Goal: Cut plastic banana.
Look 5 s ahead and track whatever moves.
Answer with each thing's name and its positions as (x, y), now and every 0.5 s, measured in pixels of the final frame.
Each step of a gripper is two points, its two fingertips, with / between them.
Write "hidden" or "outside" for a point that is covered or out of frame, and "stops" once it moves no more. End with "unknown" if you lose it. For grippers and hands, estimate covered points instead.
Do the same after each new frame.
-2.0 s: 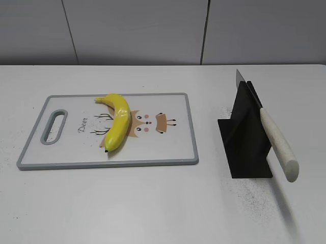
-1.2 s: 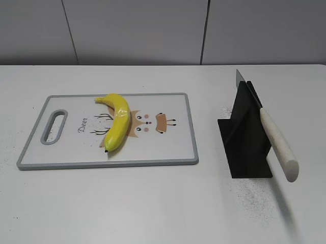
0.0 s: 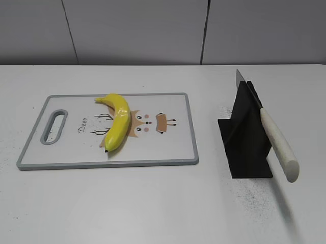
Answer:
white-handled knife: (266, 121) (266, 121) (266, 121) (266, 121) (266, 121) (268, 118) (278, 93) (260, 46) (209, 30) (160, 43) (133, 58)
robot's left gripper: outside outside outside outside outside outside outside outside outside outside (50, 17)/(53, 45)
robot's right gripper: outside outside (283, 139)/(322, 133) (260, 152)/(295, 148) (269, 159)/(284, 158) (273, 154)/(284, 154) (286, 133)/(297, 133) (289, 82)/(299, 78) (253, 52)/(257, 45) (220, 56)/(220, 49) (186, 67)/(185, 61)

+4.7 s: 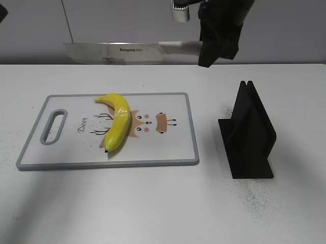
white-handled knife: (144, 52) (128, 61) (128, 70) (128, 78) (130, 92) (131, 104) (131, 80) (130, 61) (129, 62) (140, 51) (182, 14)
robot's left gripper: outside/(3, 19) (72, 37)/(72, 63) (88, 61)/(88, 73) (91, 70)/(91, 71) (101, 106)/(101, 106) (105, 106)/(105, 106) (98, 78)/(98, 78) (93, 60)/(93, 60) (98, 42)/(100, 64) (83, 6)/(97, 32) (5, 9)/(35, 27)
robot's right gripper: (203, 63)/(203, 57) (184, 71)/(183, 65) (180, 77)/(179, 71) (176, 78)/(175, 72) (176, 108)/(175, 103) (179, 115)/(178, 110) (179, 87)/(179, 82) (180, 70)/(179, 65) (180, 71)/(180, 66) (184, 70)/(185, 65) (205, 33)/(211, 28)

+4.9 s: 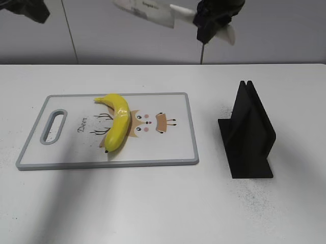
white-handled knife: (174, 17) (224, 3) (261, 37) (286, 63) (281, 77) (276, 91) (272, 104) (269, 111) (267, 118) stops
robot's left gripper: outside/(47, 19) outside/(6, 47) outside outside outside stops
robot's right gripper: (202, 39)/(207, 34) (225, 22)/(234, 20) (268, 70)/(279, 69) (302, 101)/(313, 100) (289, 122)/(300, 121) (283, 136)/(294, 135) (277, 139)/(287, 138) (280, 136)/(291, 135) (274, 151)/(284, 150) (265, 143)/(302, 140) (306, 124)/outside

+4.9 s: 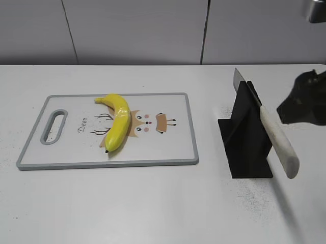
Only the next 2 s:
robot's right gripper: (287, 111)/(324, 101) outside outside stops

